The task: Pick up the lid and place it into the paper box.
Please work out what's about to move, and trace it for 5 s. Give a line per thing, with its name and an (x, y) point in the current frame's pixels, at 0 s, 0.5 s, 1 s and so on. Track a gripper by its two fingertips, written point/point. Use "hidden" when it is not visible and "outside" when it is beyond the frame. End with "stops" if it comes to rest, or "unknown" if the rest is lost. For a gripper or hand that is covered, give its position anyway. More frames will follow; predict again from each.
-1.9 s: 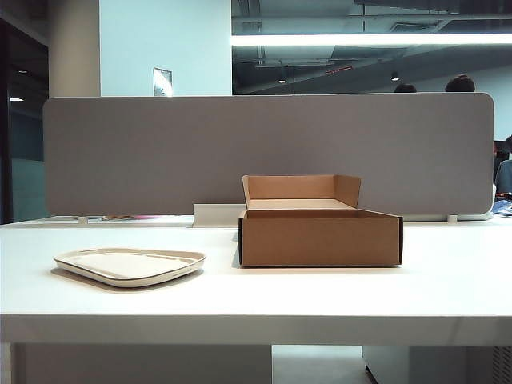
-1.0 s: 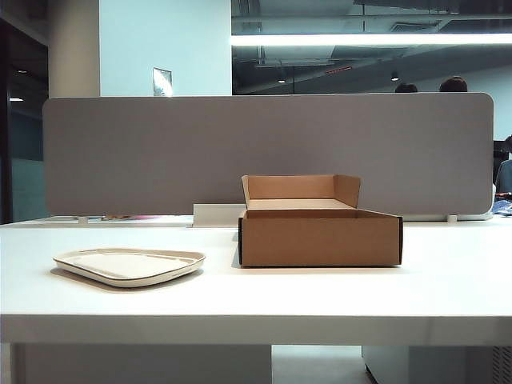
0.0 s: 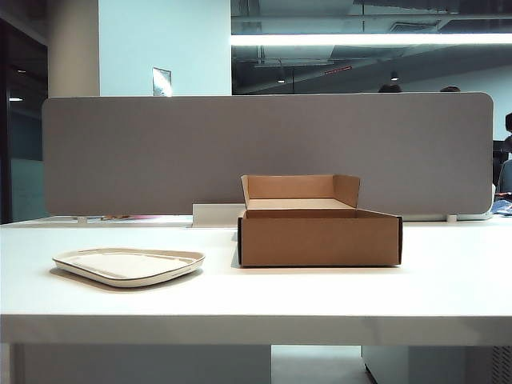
cream rectangular lid: (130, 265) (130, 265) (130, 265) (130, 265) (130, 265) (133, 265) (148, 266) (155, 266) (140, 220) (177, 159) (244, 148)
robot's left gripper: outside outside outside (35, 182)/(48, 179) (28, 245)/(60, 230) (36, 270)/(68, 254) (76, 271)/(103, 255) (89, 271)/(92, 269) (63, 199)/(66, 197) (88, 141)/(90, 140) (189, 115)/(191, 114)

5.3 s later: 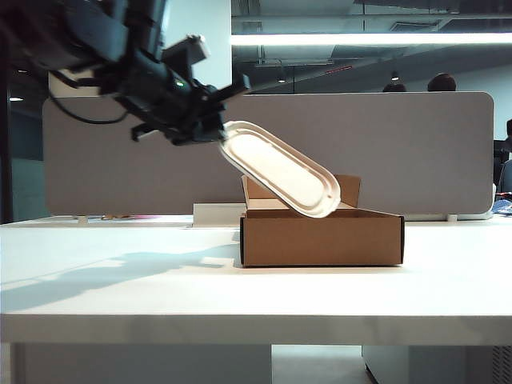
cream rectangular lid: (280, 169) (311, 200) (325, 222) hidden hidden hidden hidden hidden hidden hidden hidden
brown cardboard box: (320, 224) (325, 224) (336, 225) stops
robot's left gripper: (224, 137)/(226, 136) (263, 164)/(265, 163) (263, 183)/(281, 178) (244, 167)/(271, 162) (166, 115)/(166, 115) (84, 89)/(86, 89) (13, 105)/(15, 105) outside outside outside outside

